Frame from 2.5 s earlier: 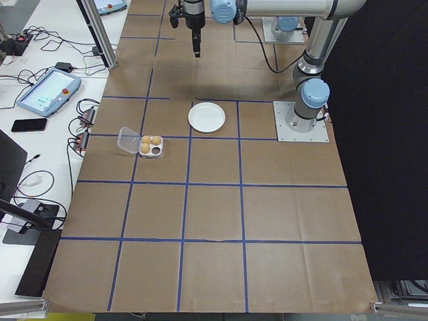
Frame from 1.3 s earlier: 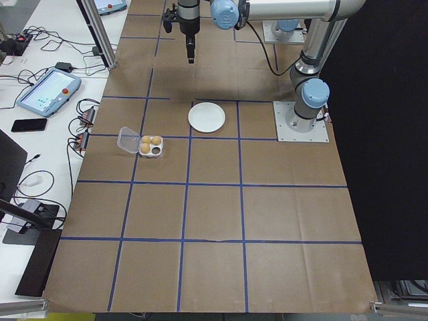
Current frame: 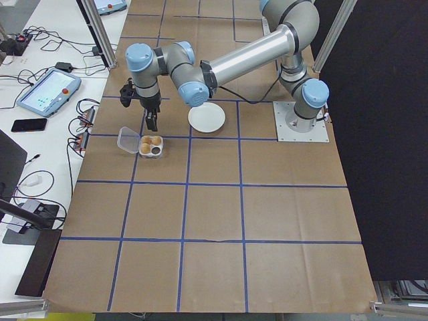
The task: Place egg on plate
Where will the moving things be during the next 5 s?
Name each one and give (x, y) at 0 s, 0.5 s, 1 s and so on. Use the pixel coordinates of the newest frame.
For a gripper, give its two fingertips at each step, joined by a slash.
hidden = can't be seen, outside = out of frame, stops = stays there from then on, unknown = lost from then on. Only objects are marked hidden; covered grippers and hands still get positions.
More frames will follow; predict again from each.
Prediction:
brown egg: (156, 140) (156, 140) (156, 140) (156, 140) (156, 141) (156, 141) (156, 141) (158, 134) (161, 126) (175, 114) (196, 99)
robot's left gripper: (155, 130)/(158, 113) (154, 137)/(157, 121) (153, 146)/(156, 131) (155, 149)/(157, 135) (156, 148)/(158, 136) (156, 146)/(158, 138) (156, 144)/(157, 140) (156, 141)/(157, 140) (159, 132)/(159, 131) (172, 107)/(173, 106) (197, 97)/(197, 96)

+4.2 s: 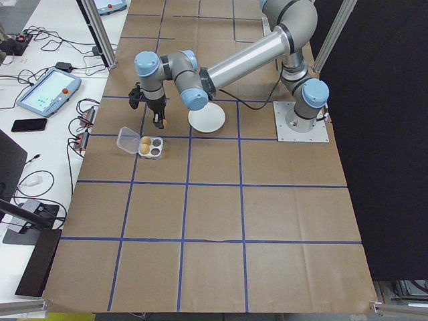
brown egg: (162, 123) (183, 108) (199, 99) (199, 104) (200, 108) (202, 110) (208, 109) (213, 108) stops
robot's left gripper: (162, 125)/(162, 124) (181, 98)/(181, 97) (201, 103)/(201, 102) (204, 116)/(204, 103) (201, 110)/(200, 97) (200, 91)/(200, 78) (185, 92)/(188, 77) (156, 112)/(164, 96) (134, 126)/(149, 113) (132, 129)/(152, 120) (134, 136)/(154, 130)

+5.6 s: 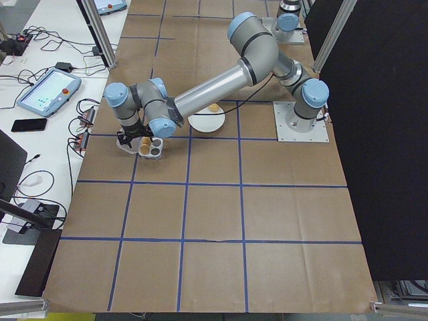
brown egg: (144, 148) (144, 148) (144, 148) (144, 148) (144, 148) (144, 148) (144, 148) (156, 137) (168, 124) (180, 112) (192, 114)
robot's left gripper: (132, 146)/(151, 141) (132, 149)/(151, 144) (135, 151)/(153, 145) (135, 152)/(152, 147) (138, 151)/(151, 148) (140, 151)/(149, 148) (141, 150)/(147, 149) (140, 146)/(147, 144) (150, 131)/(156, 129) (180, 114)/(185, 111) (200, 112)/(204, 109)

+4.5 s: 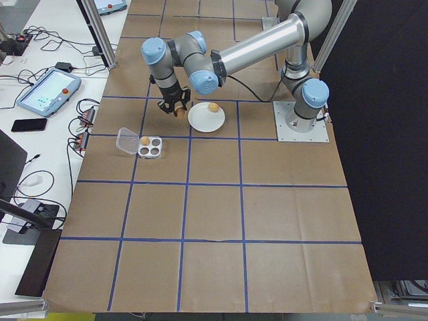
brown egg: (180, 112) (191, 114) (202, 116) stops
robot's left gripper: (178, 115)/(184, 111) (199, 112)/(204, 109) (200, 119)/(214, 110) (197, 116)/(211, 107) (183, 111)/(197, 102) (169, 110)/(181, 98) (147, 121)/(154, 105) (134, 137)/(137, 120) (140, 140)/(141, 125) (141, 148)/(143, 133) (141, 148)/(144, 137)

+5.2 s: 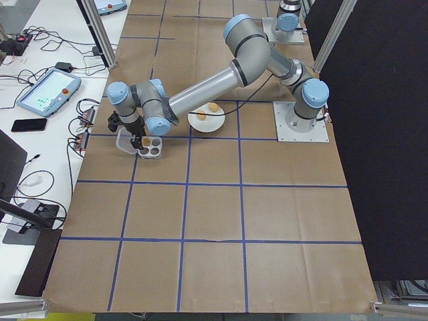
brown egg: (201, 115) (201, 115) (201, 115) (201, 115) (201, 115) (201, 116) (201, 117) (201, 118) (197, 119) (193, 119) (193, 120)
brown egg: (145, 141) (146, 141) (146, 141) (155, 134) (175, 118) (195, 103) (201, 104) (205, 110) (209, 109) (208, 106) (204, 106)
robot's left gripper: (142, 148)/(144, 137) (144, 146)/(145, 139) (145, 144)/(146, 140) (145, 138)/(145, 134) (156, 116)/(157, 113) (191, 100)/(190, 98) (204, 113)/(204, 111) (204, 123)/(203, 110) (203, 118)/(202, 104) (208, 97)/(206, 84) (206, 74)/(203, 60)

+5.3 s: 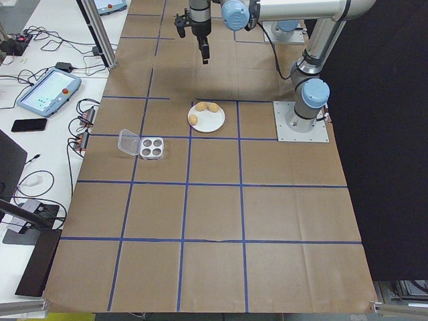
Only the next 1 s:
robot's left gripper: (205, 64)/(202, 51) (207, 57)/(204, 44) (207, 55)/(206, 42)

